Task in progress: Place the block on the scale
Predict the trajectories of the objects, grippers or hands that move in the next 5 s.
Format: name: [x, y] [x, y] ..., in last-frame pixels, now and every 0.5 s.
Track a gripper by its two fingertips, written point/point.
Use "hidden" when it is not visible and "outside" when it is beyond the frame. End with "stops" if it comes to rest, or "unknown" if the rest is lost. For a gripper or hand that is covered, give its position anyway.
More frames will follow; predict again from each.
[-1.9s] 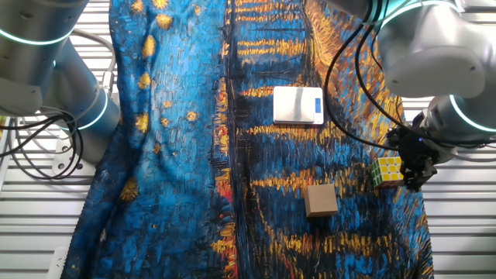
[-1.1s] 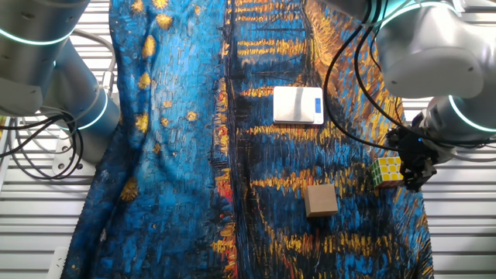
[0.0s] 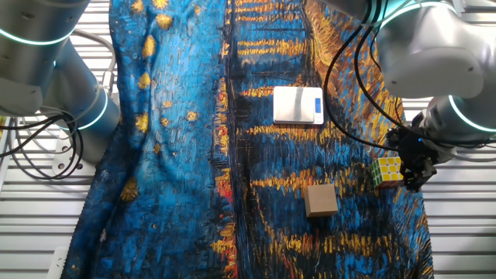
Rubik's cube: [387, 172] [387, 172] [387, 172] [387, 172] [387, 172] [386, 172] [385, 171] [383, 162] [376, 143] [368, 132] [353, 121]
gripper: [389, 154]/[399, 180] [388, 153]/[400, 181] [387, 155]/[398, 179] [389, 152]/[403, 184] [385, 155]/[399, 186] [383, 158]/[396, 187] [382, 162]/[391, 183] [382, 153]/[390, 174] [375, 135]/[380, 155] [368, 122]/[372, 142] [353, 113]/[356, 132]

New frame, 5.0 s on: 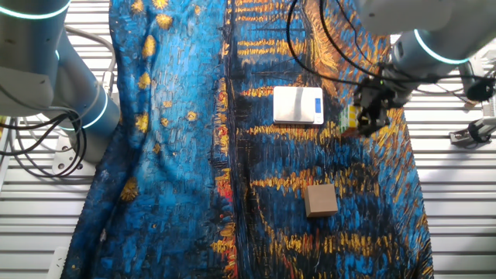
Rubik's cube: [353, 121] [350, 112] [350, 112] [351, 112] [352, 112] [349, 111] [336, 105] [322, 98] [308, 97] [302, 96] [302, 96]
gripper: [353, 114]/[356, 133] [351, 104]/[353, 124] [351, 105]/[354, 124] [352, 105]/[354, 124] [352, 105]/[355, 124] [350, 104]/[353, 123] [338, 99]/[340, 118] [321, 90]/[322, 108] [310, 89]/[311, 107] [302, 89]/[303, 107] [302, 89]/[303, 107]

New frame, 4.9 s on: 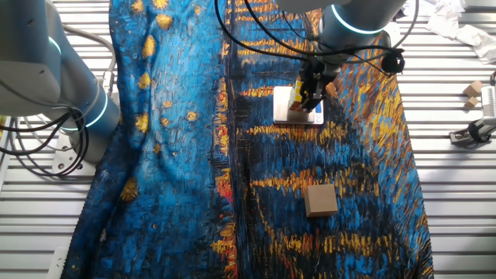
gripper: [302, 89]/[303, 107] [304, 88]/[304, 106] [302, 89]/[303, 107] [301, 89]/[302, 107] [300, 89]/[302, 108] [300, 79]/[304, 111] [300, 73]/[303, 107] [307, 71]/[310, 101] [316, 73]/[318, 93] [316, 80]/[317, 87] [333, 93]/[333, 93]

